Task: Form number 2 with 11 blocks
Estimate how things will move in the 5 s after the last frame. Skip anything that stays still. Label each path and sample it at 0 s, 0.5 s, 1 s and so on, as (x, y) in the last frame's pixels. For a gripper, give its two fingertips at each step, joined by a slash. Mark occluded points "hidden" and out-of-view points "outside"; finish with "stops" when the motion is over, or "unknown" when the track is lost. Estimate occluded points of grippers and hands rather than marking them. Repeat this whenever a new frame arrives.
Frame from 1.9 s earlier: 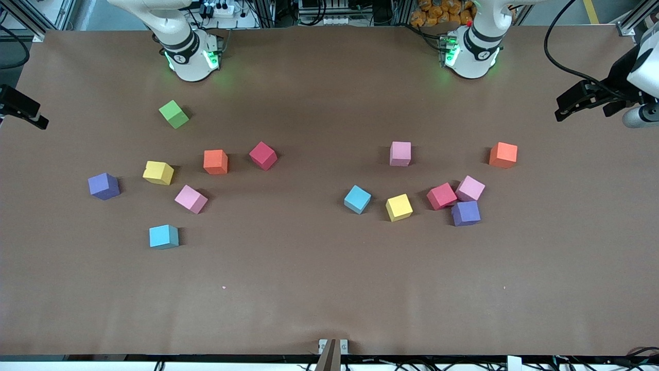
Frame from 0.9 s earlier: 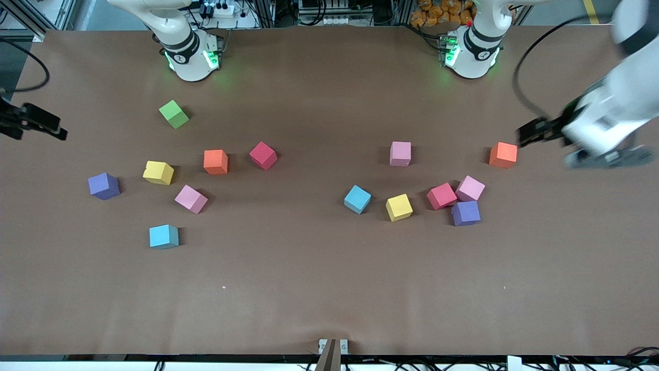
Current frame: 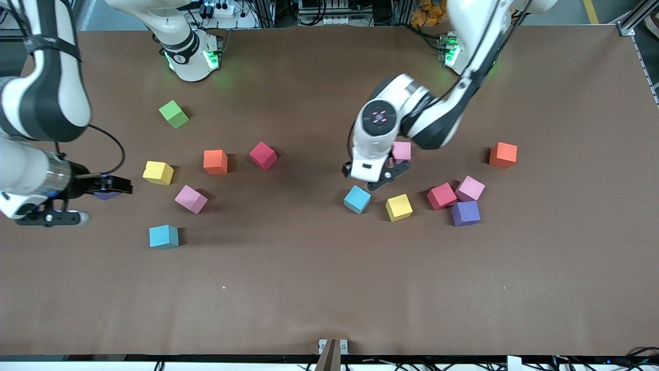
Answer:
robot's left gripper: (354, 173)/(379, 158) (344, 186)/(361, 165) (346, 195)/(362, 174) (344, 197)/(360, 177) (349, 202)/(365, 181) (352, 207)/(367, 186) (353, 205)/(362, 193) (328, 165)/(342, 155) (319, 119)/(334, 116) (317, 95)/(332, 95) (316, 90)/(330, 90)
robot's right gripper: (95, 190)/(130, 190) (135, 190)/(164, 198) (135, 192)/(160, 206) (165, 189)/(185, 205) (173, 186)/(192, 202) (174, 188)/(194, 203) (174, 190)/(194, 204) (177, 191)/(197, 205) (181, 190)/(201, 204) (181, 191)/(201, 205) (185, 194)/(199, 203)

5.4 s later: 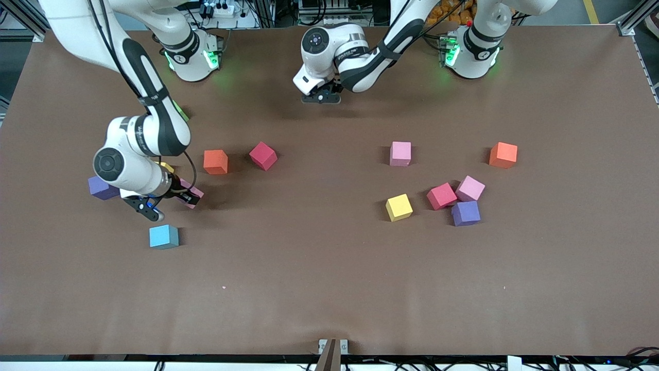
pink block A: (188, 195) (188, 193) (187, 192) (190, 191) (219, 178) (241, 150) (269, 127) (289, 114) (298, 108) (304, 105) (306, 103)
robot's left gripper: (318, 94)/(332, 94) (321, 101)/(335, 101) (319, 103)/(336, 102) (311, 101)/(338, 99) (344, 131)/(372, 125) (382, 156)/(411, 152) (385, 160)/(412, 155) (386, 158)/(413, 154) (388, 154)/(414, 151) (392, 155)/(418, 152) (392, 156)/(411, 154)
robot's right gripper: (182, 189)/(196, 198) (181, 187)/(195, 197) (181, 187)/(195, 197) (182, 186)/(196, 197) (214, 174)/(226, 187) (236, 141)/(246, 156) (269, 115)/(275, 132) (287, 105)/(292, 121) (298, 101)/(301, 116) (304, 99)/(306, 114) (306, 97)/(308, 113)

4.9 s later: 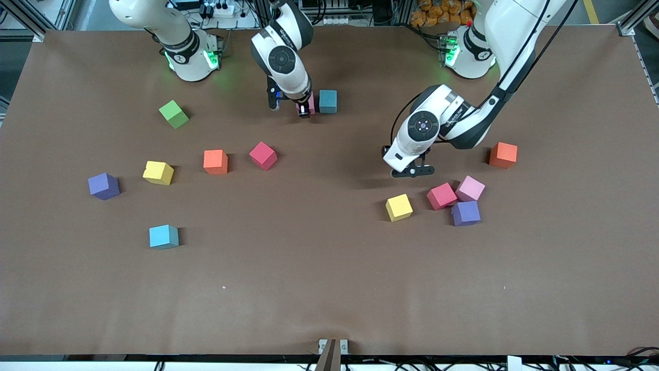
pink block B: hidden hidden hidden hidden hidden hidden (358, 119) (355, 116) (353, 112) (351, 108) (348, 104)
robot's left gripper: (390, 156)/(414, 153) (395, 158)/(410, 156) (391, 152)/(406, 146) (381, 144)/(393, 135) (373, 135)/(381, 123) (365, 128)/(369, 114) (358, 127)/(359, 113) (359, 125)/(358, 111) (357, 120)/(355, 107) (353, 115)/(351, 101) (350, 111)/(349, 97)
robot's right gripper: (306, 97)/(307, 113) (308, 98)/(308, 114) (309, 96)/(310, 111) (311, 97)/(311, 113) (313, 94)/(313, 109) (313, 92)/(313, 111) (313, 90)/(314, 112) (313, 85)/(314, 109) (300, 94)/(302, 118) (273, 117)/(280, 141) (257, 130)/(273, 150)

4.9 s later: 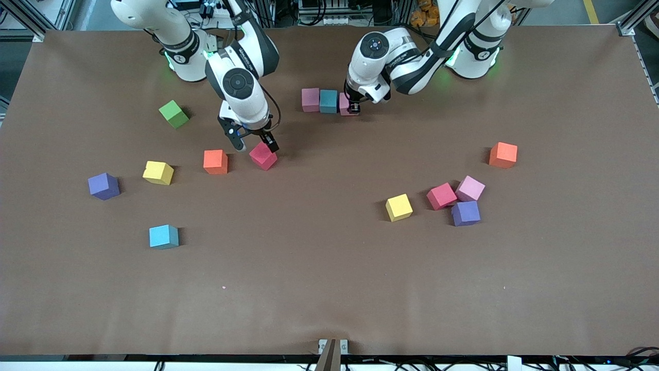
red block A: (263, 156) (263, 156) (263, 156) (263, 156) (263, 157) (278, 157) hidden hidden (328, 138) (341, 128) (344, 121)
robot's left gripper: (350, 111)/(349, 97) (348, 110)/(347, 97) (345, 107)/(345, 94) (344, 108)/(344, 90) (339, 114)/(337, 91) (328, 110)/(329, 87) (341, 121)/(352, 99) (357, 129)/(382, 114) (364, 141)/(391, 130) (365, 174)/(392, 162) (386, 191)/(411, 176)
robot's right gripper: (259, 127)/(272, 148) (254, 138)/(273, 153) (245, 149)/(266, 163) (252, 150)/(273, 163) (256, 154)/(271, 163) (266, 160)/(280, 167) (285, 152)/(301, 156) (297, 149)/(314, 150) (321, 139)/(337, 137) (332, 129)/(347, 127) (336, 123)/(352, 121)

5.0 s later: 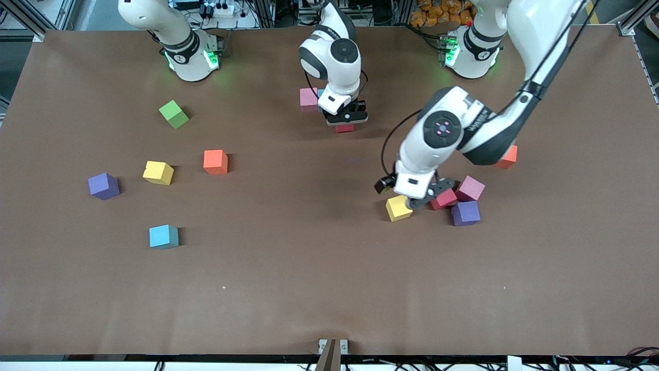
red block B: (442, 196) (442, 196) (442, 196) (442, 196) (442, 196) (441, 197) (441, 198) (441, 198) (413, 177) (376, 148) (354, 130)
robot's left gripper: (384, 190)/(409, 175) (426, 201)/(449, 183) (428, 199)/(452, 183) (430, 202)/(453, 187) (429, 204)/(453, 190) (430, 202)/(453, 188) (433, 202)/(456, 189) (437, 204)/(452, 196) (419, 186)/(435, 178) (362, 143)/(379, 139) (342, 129)/(359, 127)
robot's right gripper: (336, 123)/(352, 121) (338, 122)/(353, 120) (338, 120)/(353, 118) (338, 120)/(353, 118) (338, 119)/(353, 117) (333, 118)/(357, 115) (329, 118)/(355, 116) (275, 158)/(303, 163) (175, 199)/(204, 204) (130, 215)/(161, 212) (128, 236)/(159, 228)

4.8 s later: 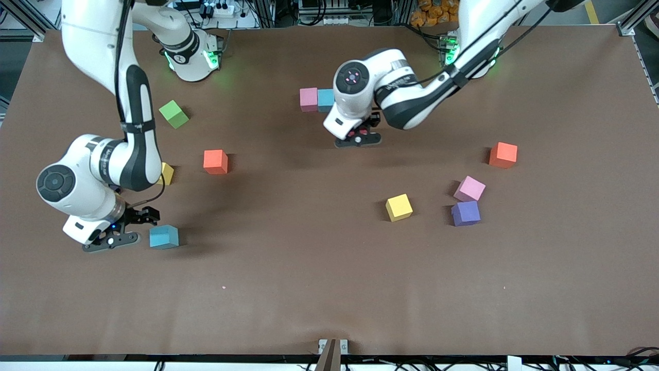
light blue block B: (164, 237) (164, 237) (164, 237) (164, 237) (162, 238) (163, 239) (164, 239) (163, 239) (163, 239) (163, 238) (187, 231)
robot's left gripper: (347, 131)/(364, 128) (342, 131)/(359, 128) (343, 134)/(360, 132) (341, 135)/(358, 132) (341, 134)/(357, 131) (341, 133)/(357, 130) (342, 132)/(357, 129) (340, 132)/(355, 129) (339, 132)/(357, 129) (336, 142)/(360, 136) (332, 153)/(359, 144)
robot's right gripper: (123, 230)/(154, 224) (140, 238)/(169, 230) (141, 241)/(170, 234) (143, 241)/(171, 234) (145, 241)/(171, 235) (154, 242)/(171, 237) (153, 241)/(170, 235) (153, 240)/(169, 234) (153, 240)/(169, 234) (153, 241)/(169, 234) (164, 238)/(179, 227)

